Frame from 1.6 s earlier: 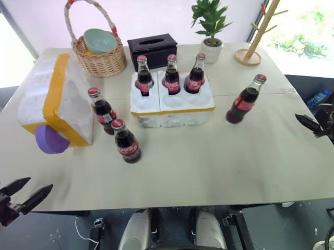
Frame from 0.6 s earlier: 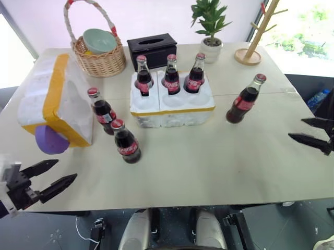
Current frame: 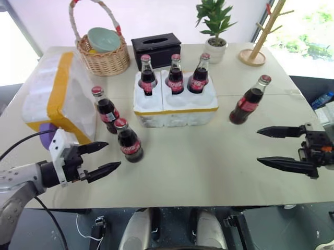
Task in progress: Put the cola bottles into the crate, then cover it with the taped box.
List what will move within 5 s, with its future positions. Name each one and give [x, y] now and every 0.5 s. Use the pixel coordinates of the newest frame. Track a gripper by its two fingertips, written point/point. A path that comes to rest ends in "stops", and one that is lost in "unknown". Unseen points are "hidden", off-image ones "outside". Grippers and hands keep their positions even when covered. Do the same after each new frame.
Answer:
glass cola bottle: [129, 142] [133, 140] [138, 138] [159, 114] [178, 92] [184, 90] [183, 93] [182, 93] [181, 93] [183, 93] [184, 93]
glass cola bottle: [108, 111] [110, 111] [112, 110] [112, 109] [112, 108] [111, 108] [112, 108] [113, 107] [112, 108] [111, 87] [148, 68]
glass cola bottle: [249, 102] [251, 102] [253, 103] [254, 103] [255, 103] [254, 103] [254, 103] [254, 103] [252, 103] [255, 103] [256, 104]
left gripper: [109, 143]/[121, 162] [122, 139]/[134, 155] [135, 134]/[147, 149] [159, 111]/[171, 125] [179, 94]/[190, 104] [171, 90]/[184, 103] [123, 98]/[142, 111] [95, 104]/[117, 112] [106, 105]/[125, 110] [111, 84]/[128, 91] [151, 67]/[165, 75]
right gripper: [256, 132]/[256, 159] [249, 127]/[248, 153] [242, 122]/[240, 147] [238, 122]/[234, 145] [236, 123]/[232, 145] [238, 122]/[232, 143] [239, 118]/[232, 139] [237, 114]/[231, 136] [233, 114]/[228, 137] [235, 113]/[229, 135] [236, 113]/[229, 134]

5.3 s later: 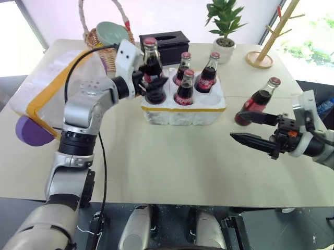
glass cola bottle: [184, 93] [183, 93] [183, 93] [181, 93] [180, 93] [178, 92] [177, 92] [175, 91] [160, 92] [163, 91] [164, 91]
glass cola bottle: [153, 72] [152, 93] [153, 93] [151, 93] [150, 93] [148, 93] [147, 93] [145, 93] [129, 95] [132, 94] [133, 94]
glass cola bottle: [256, 104] [254, 103] [254, 103] [252, 102] [250, 102] [225, 74] [207, 85] [201, 91] [188, 90] [191, 89] [192, 89]
white foam box with yellow tape and purple handles: [62, 97] [59, 97] [58, 97] [58, 98] [56, 98] [53, 100] [52, 100] [50, 101] [34, 108] [37, 107] [40, 105]
left gripper: [156, 70]/[169, 78] [155, 81]/[173, 93] [143, 117]/[147, 142] [158, 110]/[167, 134] [160, 107]/[170, 130] [152, 107]/[164, 128] [147, 106]/[160, 126] [112, 90]/[128, 113] outside outside outside
right gripper: [238, 114]/[230, 134] [238, 113]/[230, 133] [277, 110]/[256, 118] [262, 101]/[242, 103] [254, 99]/[236, 103] [224, 74]/[207, 81] [205, 86]/[191, 96] [214, 84]/[205, 103] [234, 61]/[233, 86] [231, 62]/[231, 88] [235, 60]/[234, 87]

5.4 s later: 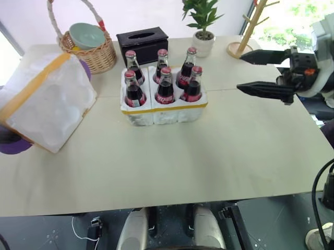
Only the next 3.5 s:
glass cola bottle: [134, 93] [136, 93] [139, 93] [141, 93] [141, 93] hidden hidden hidden
white foam box with yellow tape and purple handles: [43, 103] [45, 50] [109, 25] [158, 36] [169, 57] [168, 70] [167, 73] [169, 73]
left gripper: [16, 131]/[22, 138] [16, 92]/[23, 99] [62, 46]/[66, 54] [99, 35]/[101, 43] [111, 52]/[113, 60] [115, 68]/[117, 75] [111, 79]/[111, 95] [90, 93]/[97, 113]
right gripper: [239, 58]/[236, 86] [241, 69]/[237, 94] [246, 75]/[238, 98] [250, 81]/[241, 102] [251, 82]/[241, 103] [250, 82]/[240, 102] [248, 82]/[238, 100] [250, 88]/[240, 106]

